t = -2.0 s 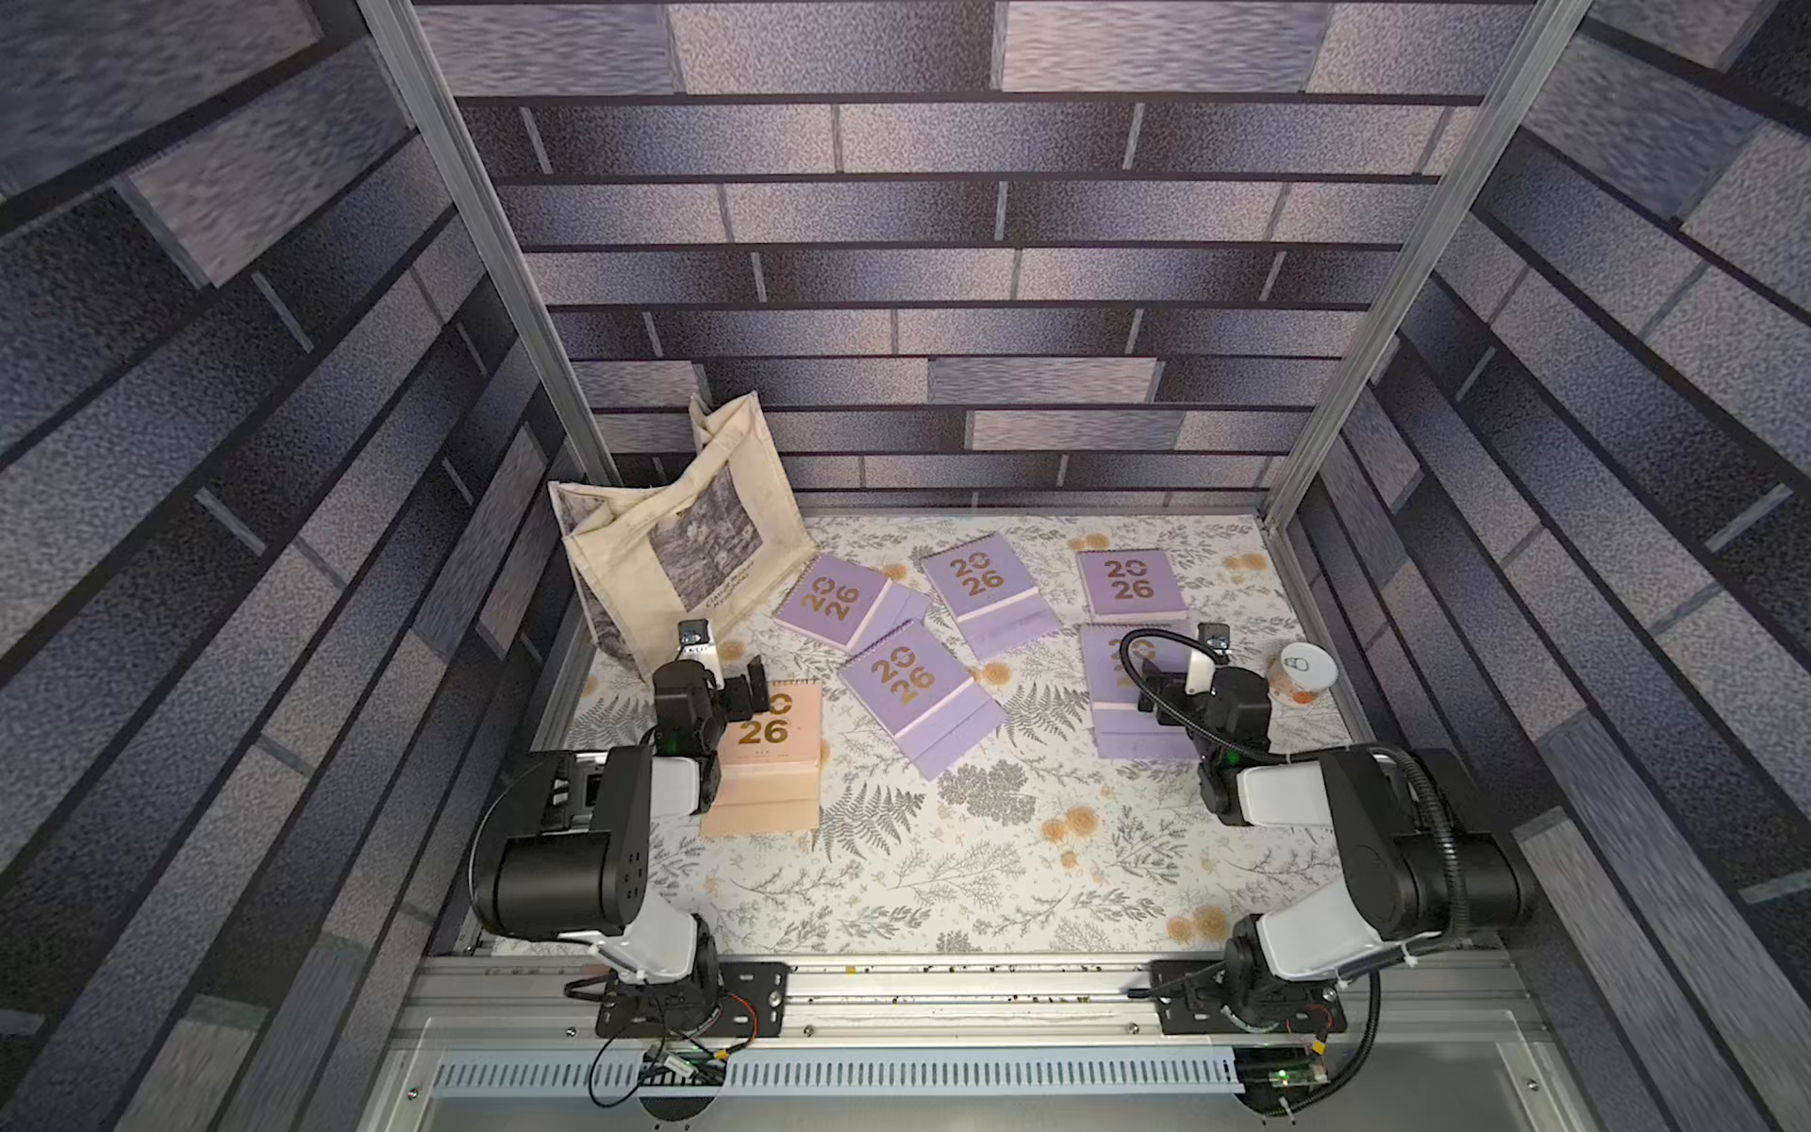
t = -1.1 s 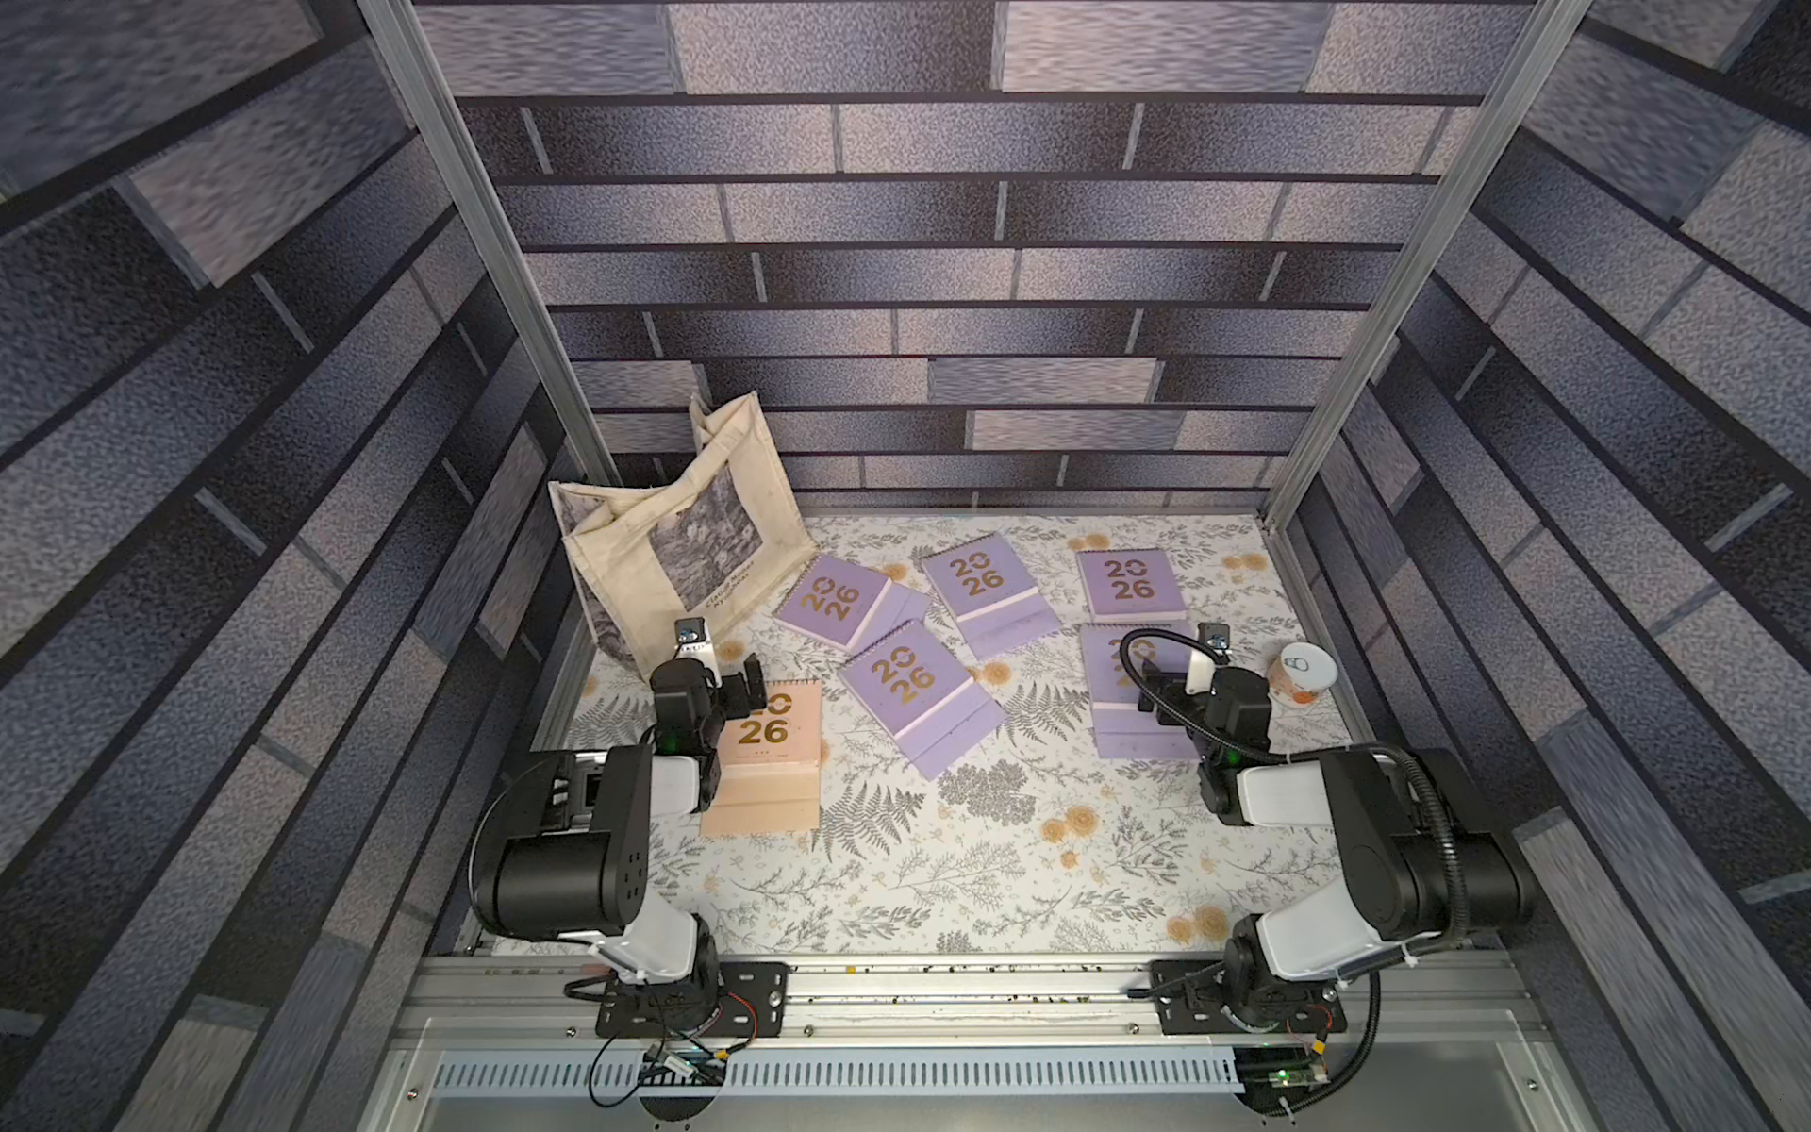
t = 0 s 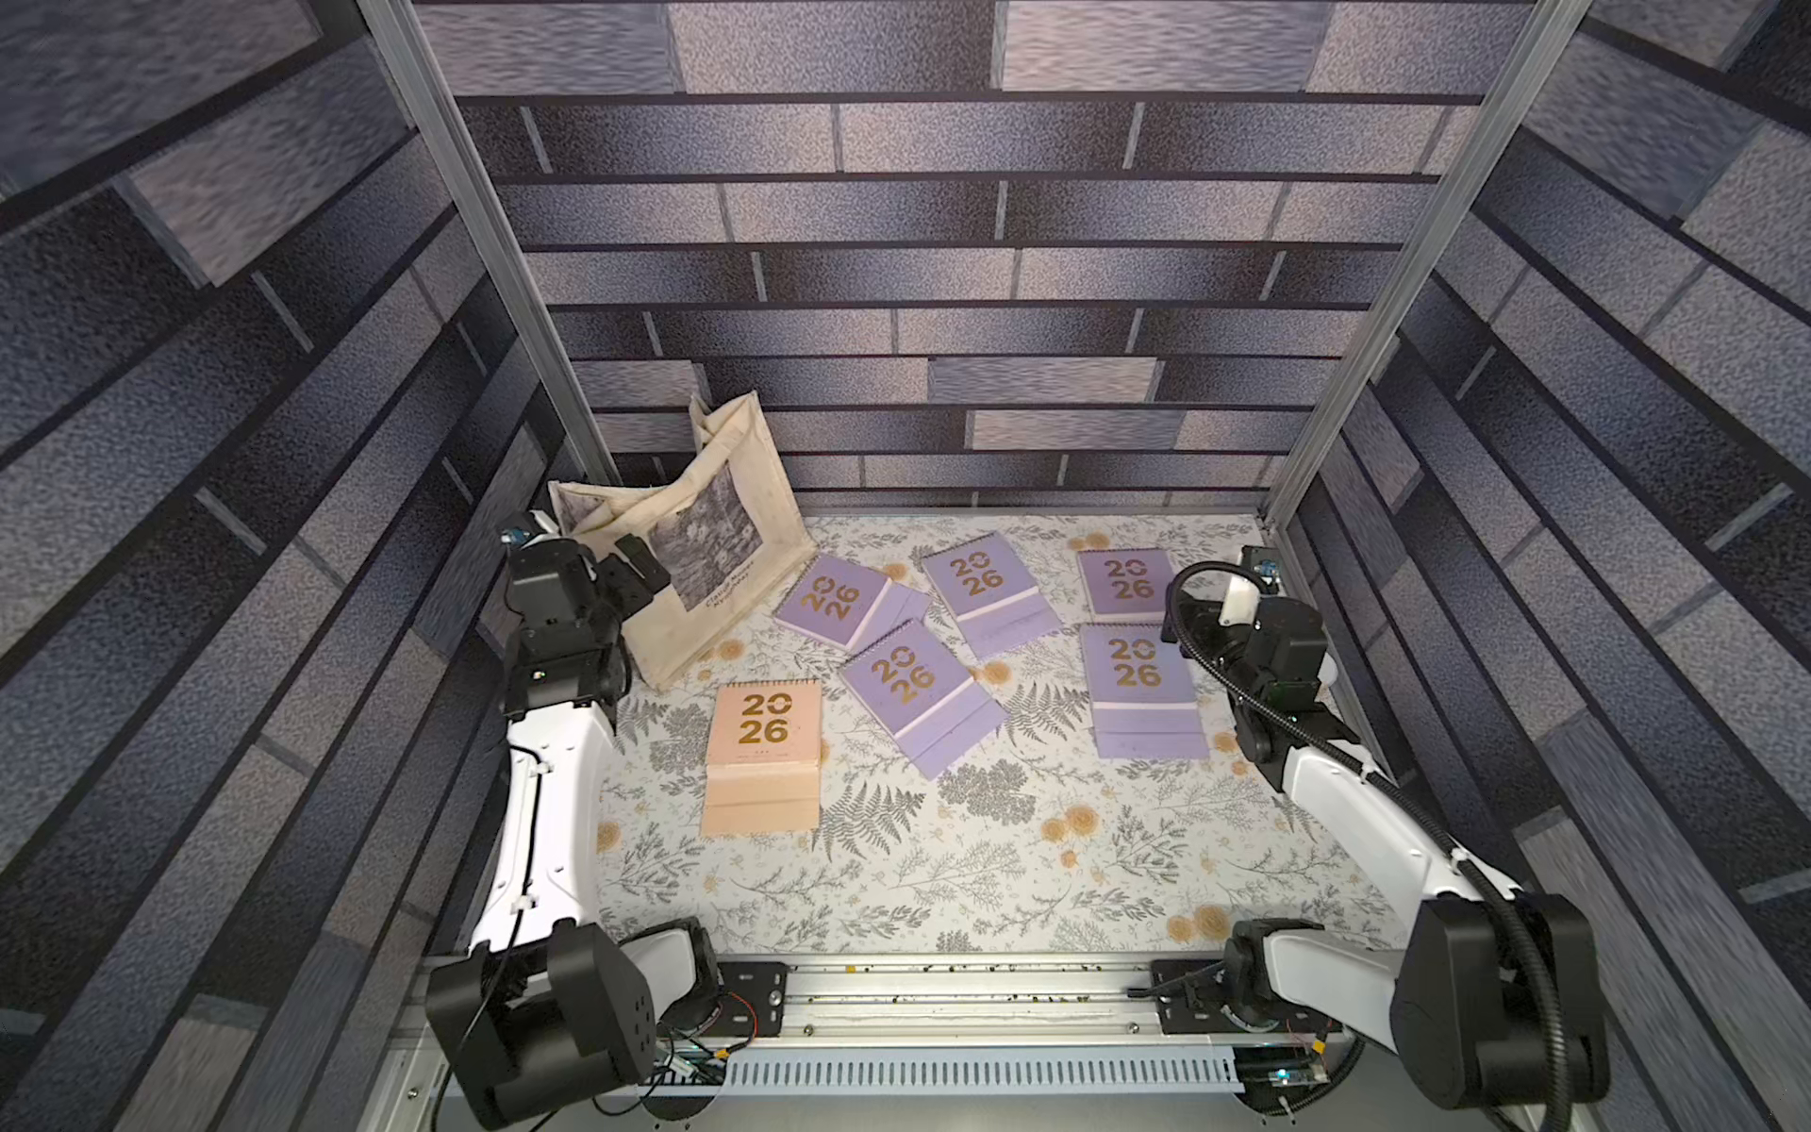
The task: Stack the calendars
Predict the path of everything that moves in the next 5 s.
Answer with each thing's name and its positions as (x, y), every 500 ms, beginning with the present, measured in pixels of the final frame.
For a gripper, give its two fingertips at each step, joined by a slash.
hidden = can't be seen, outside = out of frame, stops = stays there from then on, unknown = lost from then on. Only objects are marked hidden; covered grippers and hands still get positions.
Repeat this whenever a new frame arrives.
robot's left gripper: (578, 591)/(642, 546) (667, 683)/(705, 626) (683, 743)/(722, 682) (681, 750)/(726, 695) (695, 755)/(743, 705) (708, 757)/(754, 707) (725, 742)/(764, 691) stops
robot's right gripper: (1168, 588)/(1235, 594) (1028, 562)/(1079, 561) (938, 601)/(984, 599) (915, 607)/(959, 610) (883, 636)/(922, 643) (861, 660)/(900, 667) (847, 684)/(886, 694) (825, 723)/(866, 735) (808, 720)/(849, 736) (801, 714)/(838, 735) (805, 722)/(832, 738)

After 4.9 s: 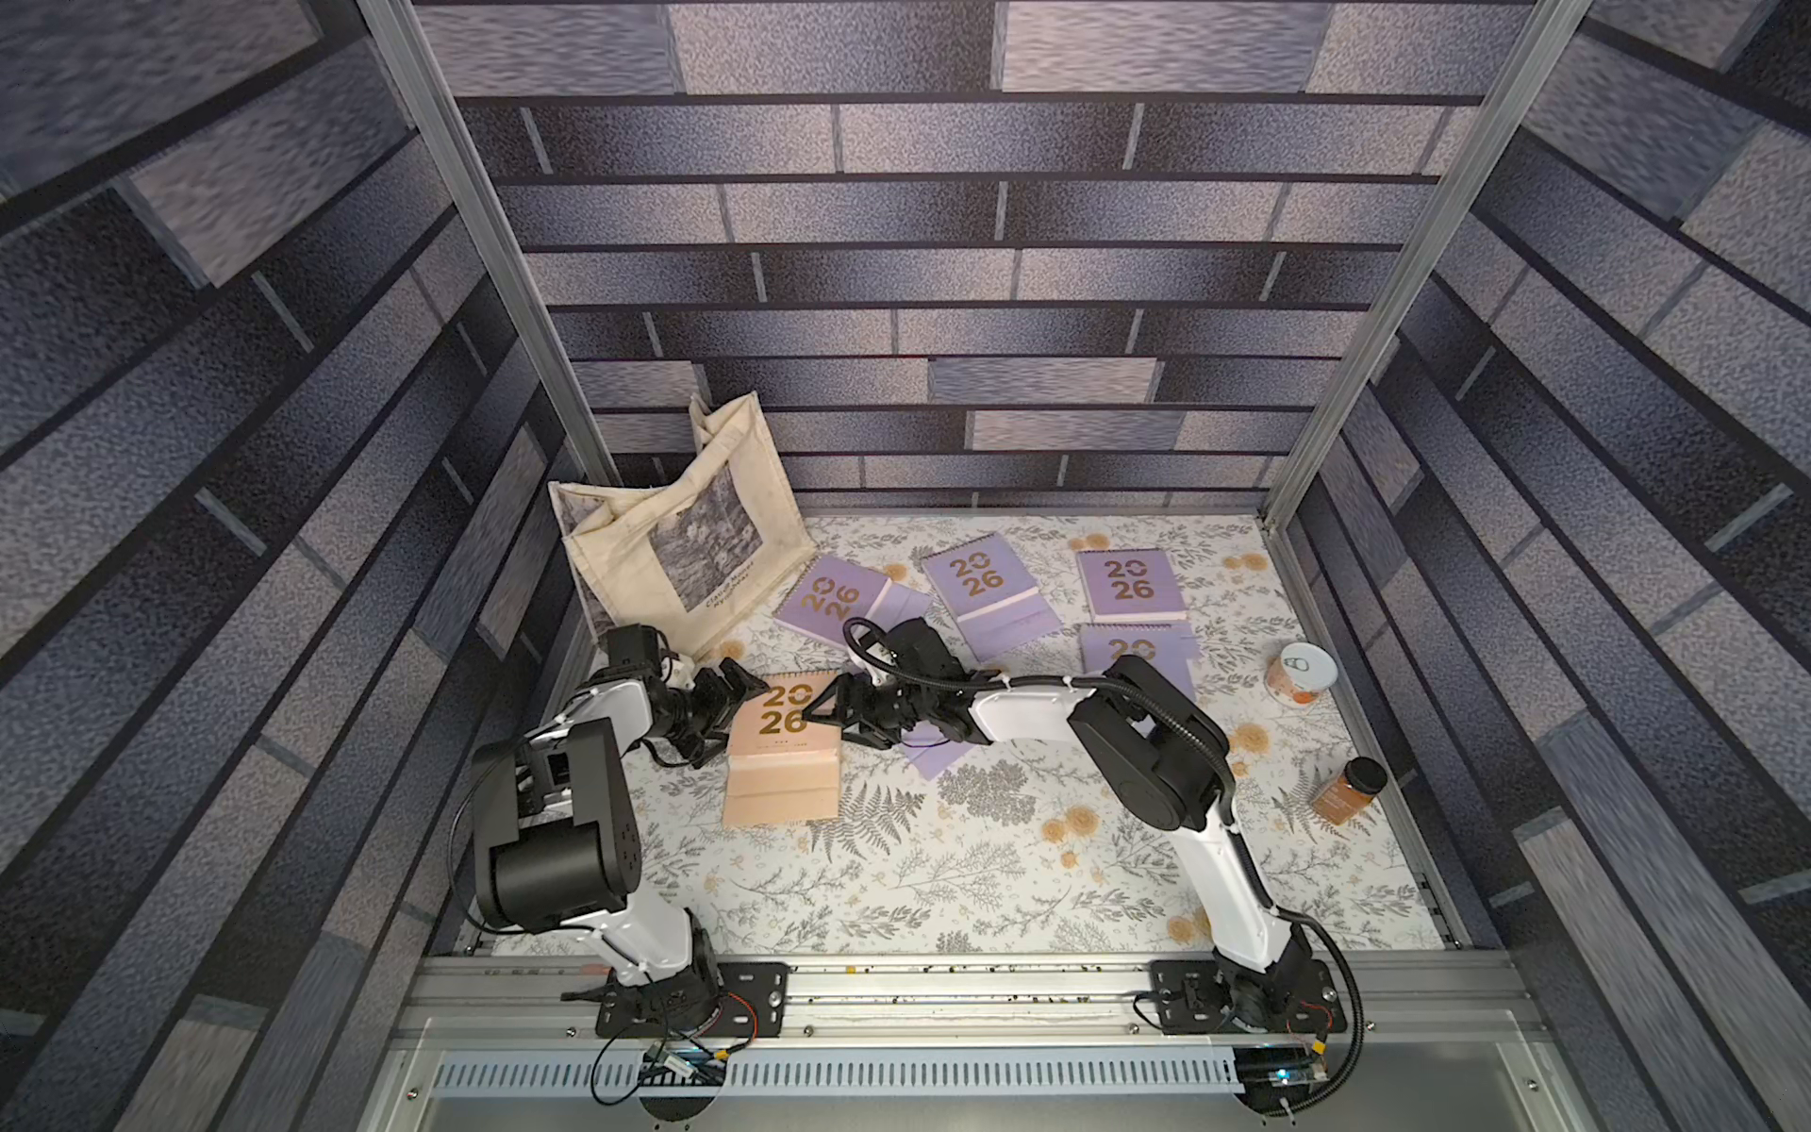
peach 2026 calendar: (787, 747) (787, 744) (789, 741) (789, 736) (838, 685) (890, 648) (926, 647) stops
robot's left gripper: (734, 739)/(769, 689) (736, 740)/(771, 689) (739, 740)/(772, 689) (738, 740)/(772, 689) (712, 680)/(752, 636) (777, 613)/(808, 588) (828, 593)/(849, 583) (860, 600)/(876, 592) (879, 598)/(887, 594) stops
robot's right gripper: (802, 717)/(830, 734) (818, 724)/(834, 733) (808, 715)/(823, 724) (812, 717)/(814, 718) (870, 653)/(872, 656) (926, 641)/(927, 641) (962, 636)/(963, 637) (967, 627)/(968, 627) (972, 617)/(972, 617) (972, 610)/(972, 610) (978, 601)/(980, 600)

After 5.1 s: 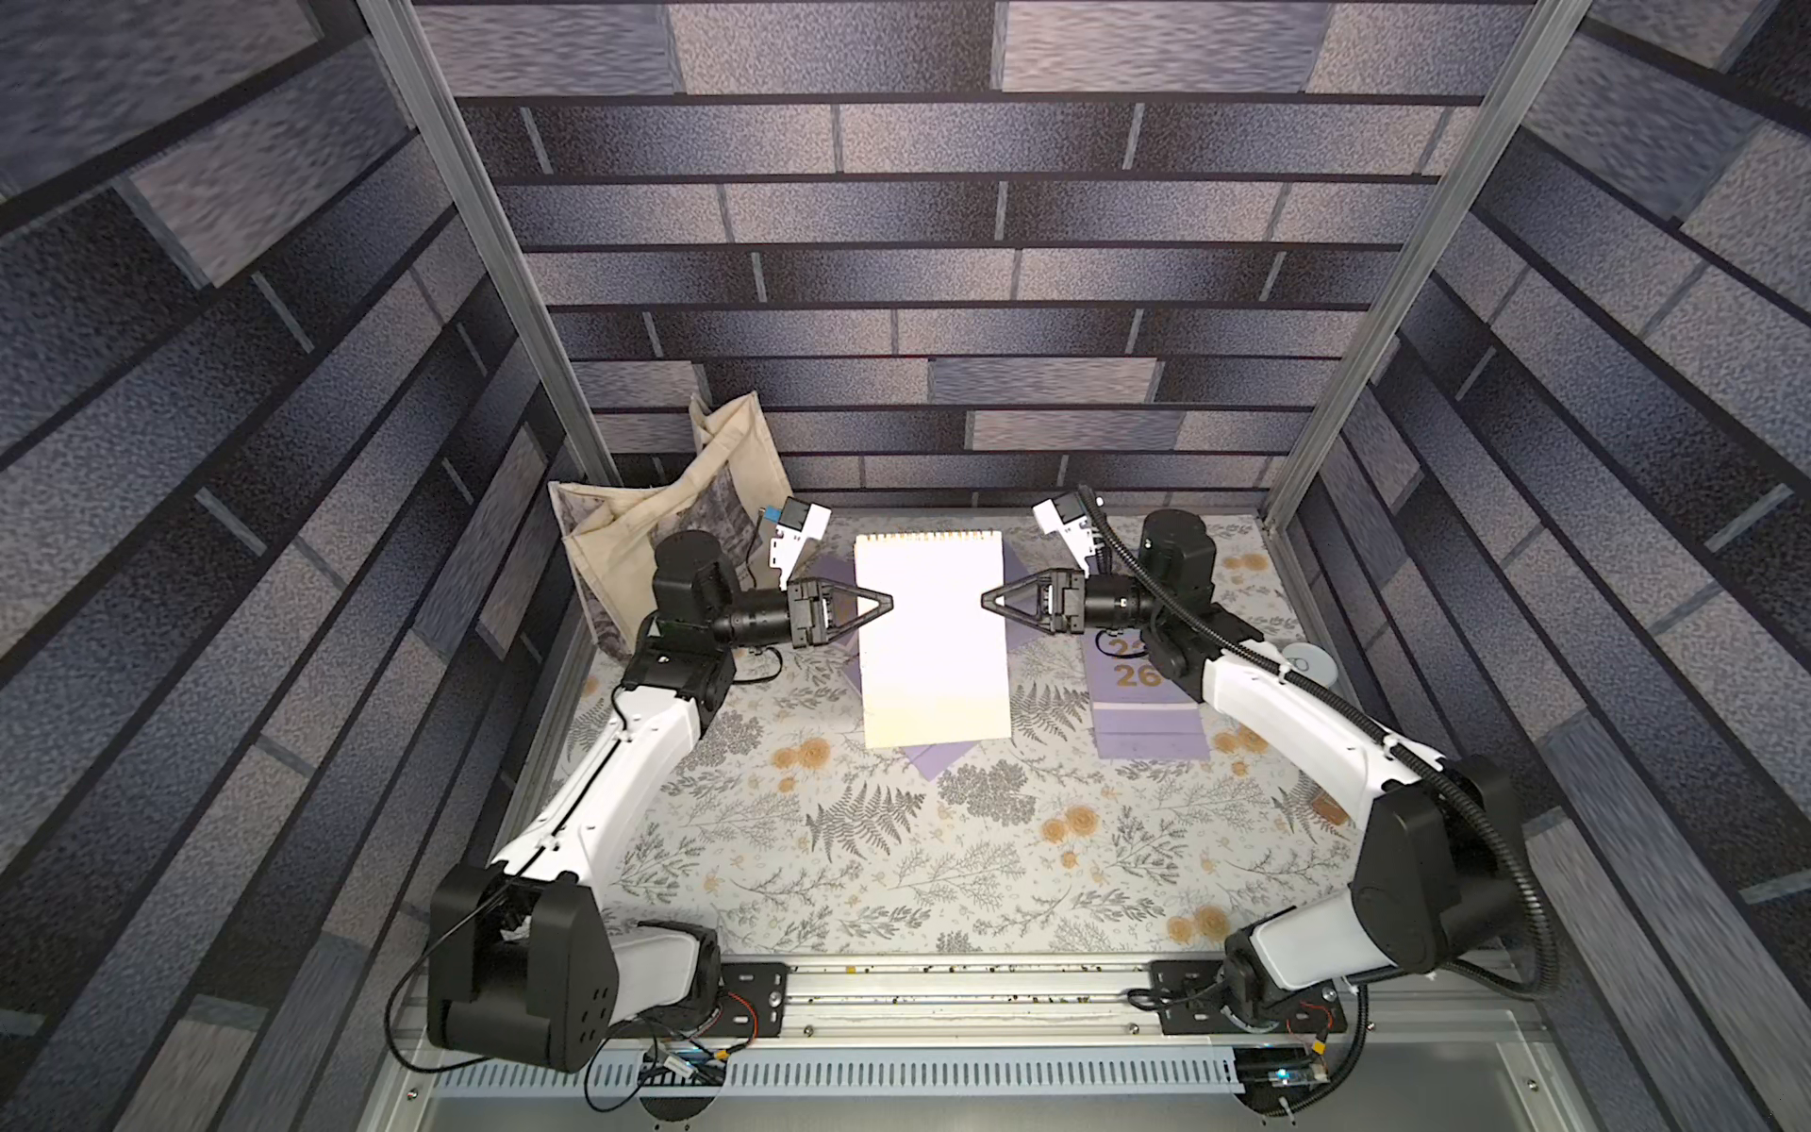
peach 2026 calendar: (934, 640) (928, 654) (940, 654) (941, 665) (942, 676) (971, 764) (981, 807) (991, 847) stops
robot's left gripper: (890, 603)/(891, 603) (889, 617)/(890, 618) (899, 614)/(899, 615) (900, 612)/(901, 613) (854, 589)/(867, 586) (839, 596)/(856, 587) stops
robot's right gripper: (985, 598)/(987, 597) (1002, 595)/(999, 589) (975, 623)/(971, 614) (963, 632)/(962, 630) (963, 653)/(963, 653) (986, 738)/(988, 740) (1000, 805)/(1002, 807) (1001, 818)/(1004, 820) (1014, 822)/(1017, 824) (1007, 811)/(1010, 814) (1004, 811)/(1007, 813)

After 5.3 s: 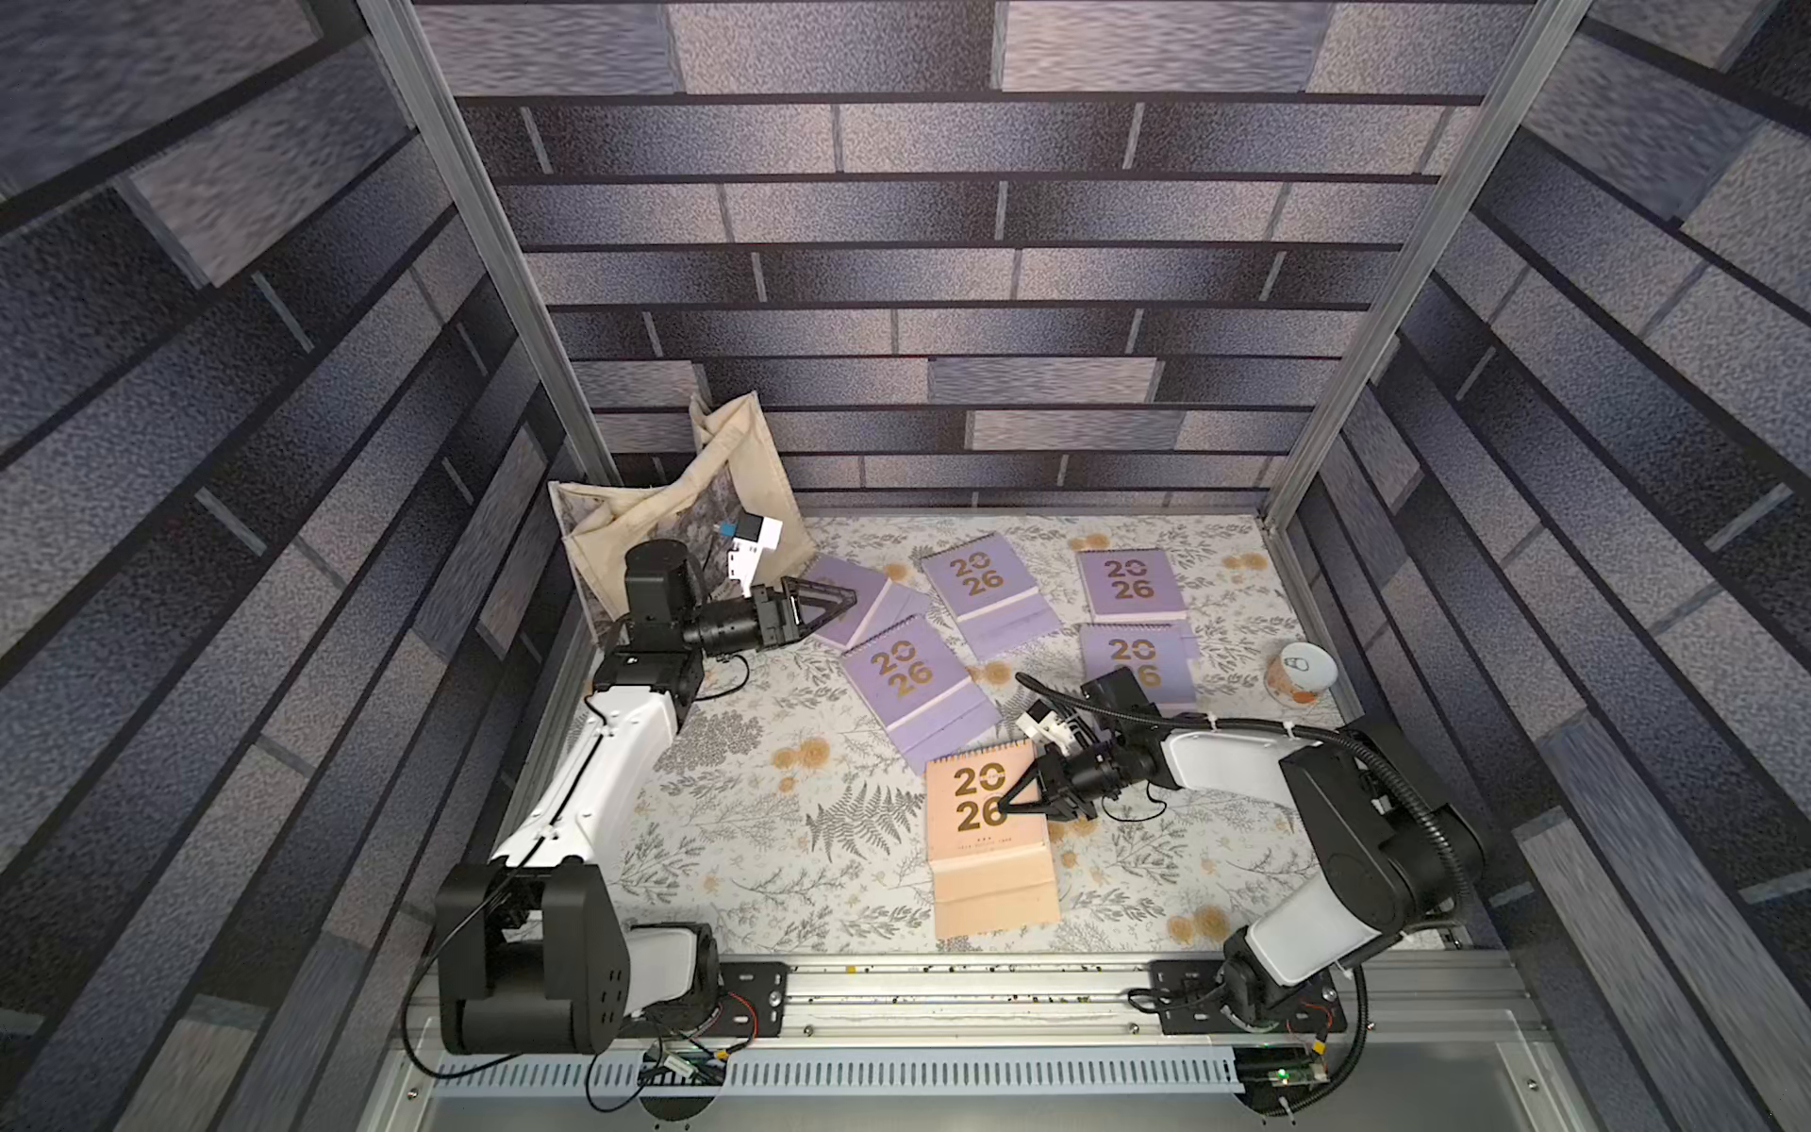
robot's left gripper: (836, 608)/(852, 597) (833, 607)/(851, 597) (832, 608)/(849, 597) (831, 608)/(848, 596) (816, 635)/(846, 605) (831, 719)/(872, 685) (832, 706)/(872, 673) (849, 704)/(885, 672) (862, 697)/(891, 667) (870, 693)/(894, 665) (878, 690)/(887, 679)
robot's right gripper: (1003, 808)/(1006, 811) (1008, 812)/(1022, 821) (1014, 804)/(1035, 817) (1036, 801)/(1067, 814) (1034, 700)/(1081, 705) (983, 613)/(1024, 610) (960, 612)/(995, 610) (949, 629)/(982, 628) (937, 647)/(969, 646) (934, 661)/(964, 662) (931, 662)/(960, 664)

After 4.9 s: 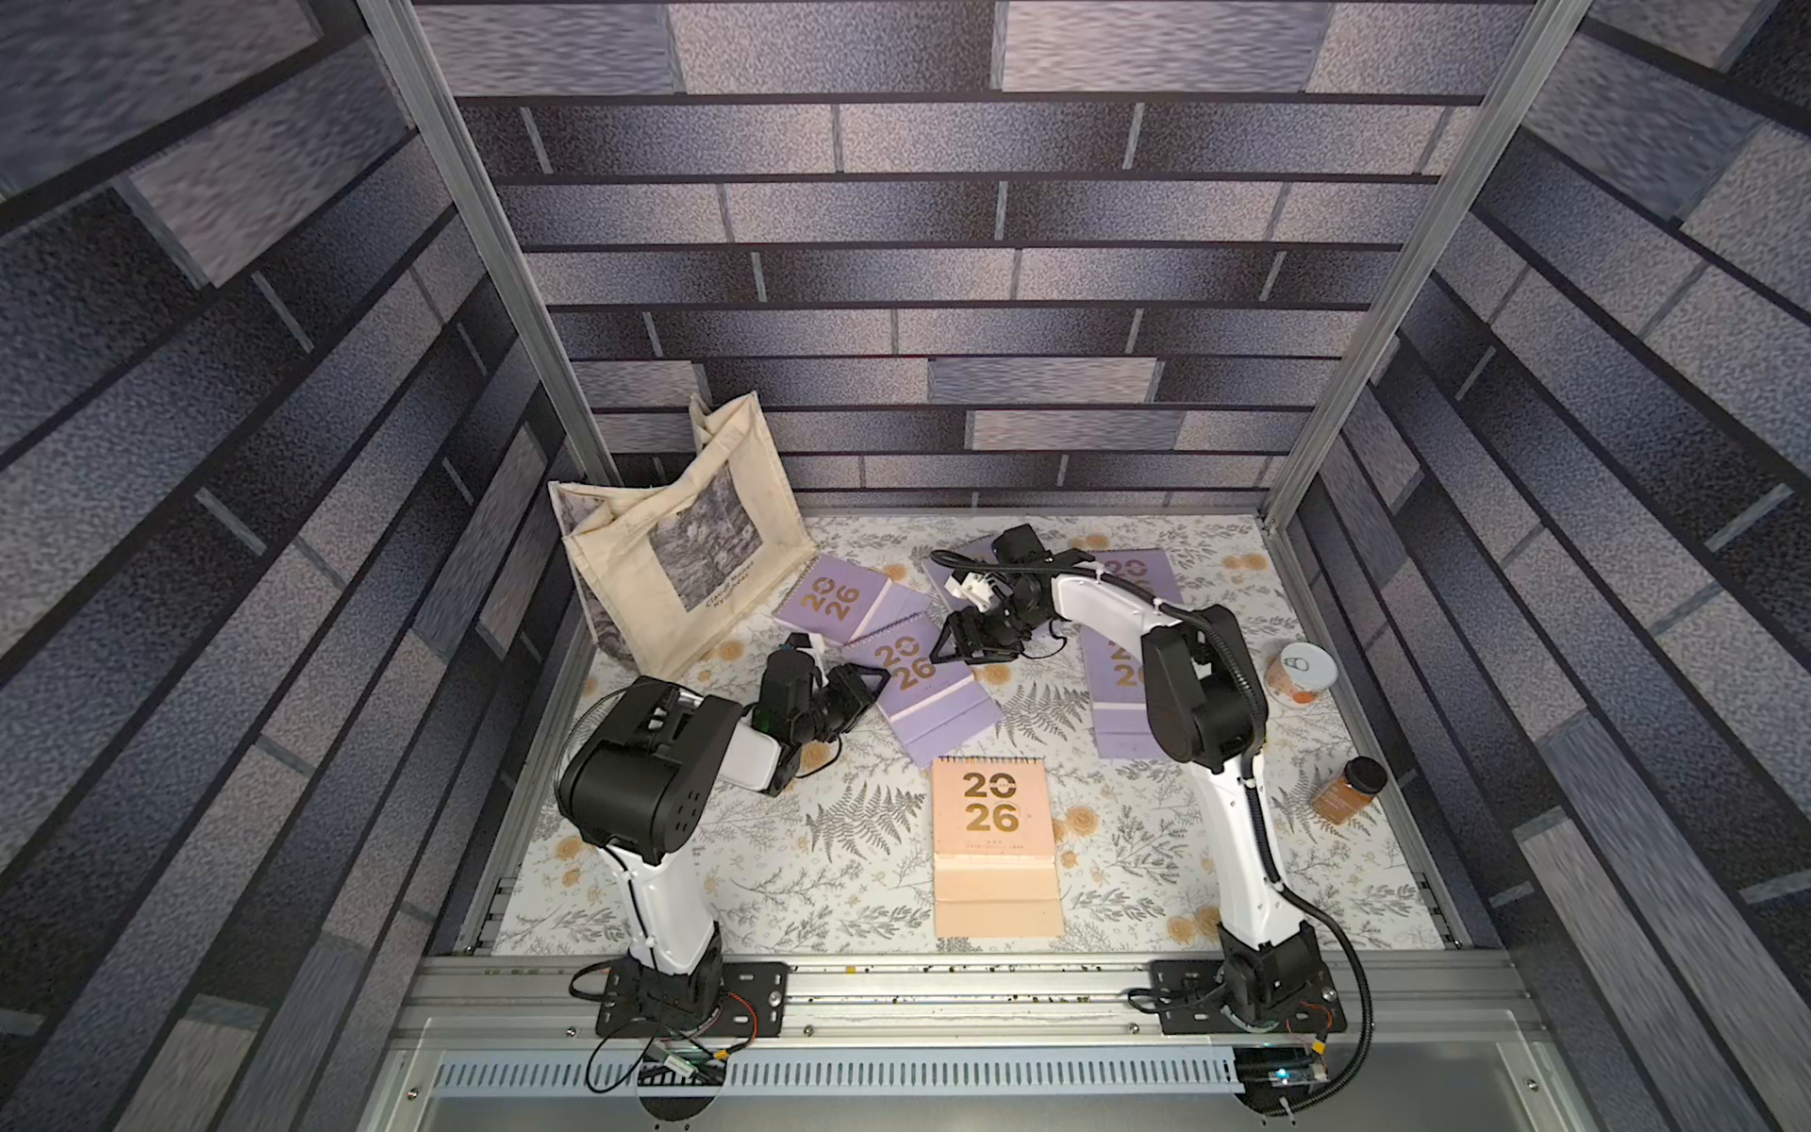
purple 2026 calendar: (923, 685) (905, 671) (878, 636) (890, 611) (925, 627) (948, 623) (958, 619) (965, 613) (959, 616) (964, 647) (994, 727)
robot's left gripper: (876, 691)/(889, 676) (876, 675)/(880, 671) (826, 619)/(830, 614) (831, 598)/(834, 595) (886, 613)/(888, 611) (904, 598)/(906, 596) (909, 596)/(911, 595) (913, 591)/(915, 589) (919, 592)/(922, 590) (891, 582)/(907, 563) (810, 558)/(833, 530)
robot's right gripper: (931, 661)/(961, 663) (929, 661)/(958, 664) (943, 616)/(969, 619) (989, 591)/(1002, 589) (995, 592)/(1005, 591) (992, 601)/(998, 600) (991, 592)/(995, 591) (989, 592)/(990, 592) (989, 591)/(990, 592) (985, 612)/(986, 612) (1014, 700)/(1017, 701)

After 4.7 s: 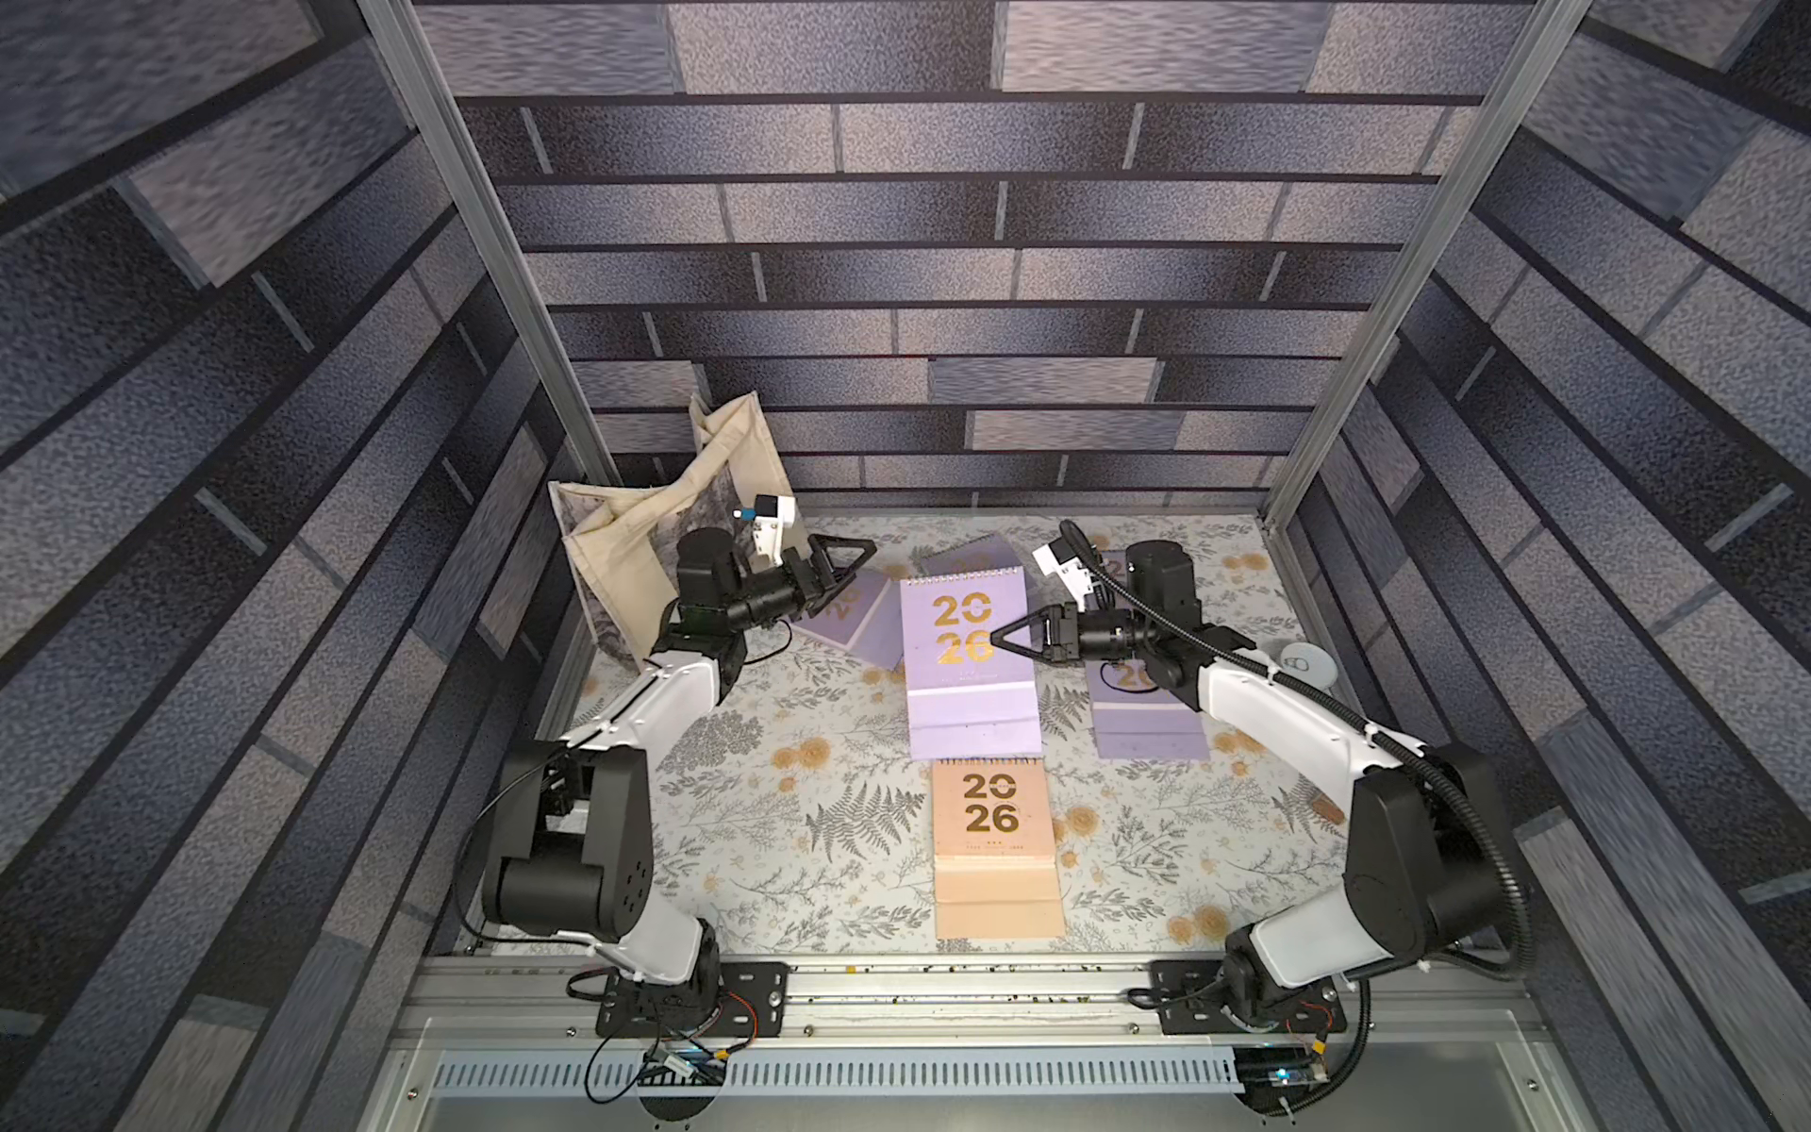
purple 2026 calendar: (971, 665) (1001, 756) (1000, 800) (998, 834) stops
robot's left gripper: (856, 573)/(875, 548) (808, 567)/(831, 537) (820, 573)/(842, 543) (820, 573)/(842, 543) (820, 574)/(842, 543) (821, 574)/(842, 543) (821, 574)/(843, 544) (821, 577)/(843, 546) (818, 633)/(854, 601) (808, 782)/(876, 758) (814, 835)/(888, 831)
robot's right gripper: (994, 637)/(995, 638) (1021, 737)/(1024, 738) (1022, 808)/(1026, 811) (1015, 801)/(1019, 804) (1009, 802)/(1013, 805) (1011, 802)/(1014, 805) (1022, 816)/(1038, 826) (1024, 809)/(1041, 817) (1039, 783)/(1059, 788) (1057, 771)/(1078, 775) (1068, 785)/(1091, 787)

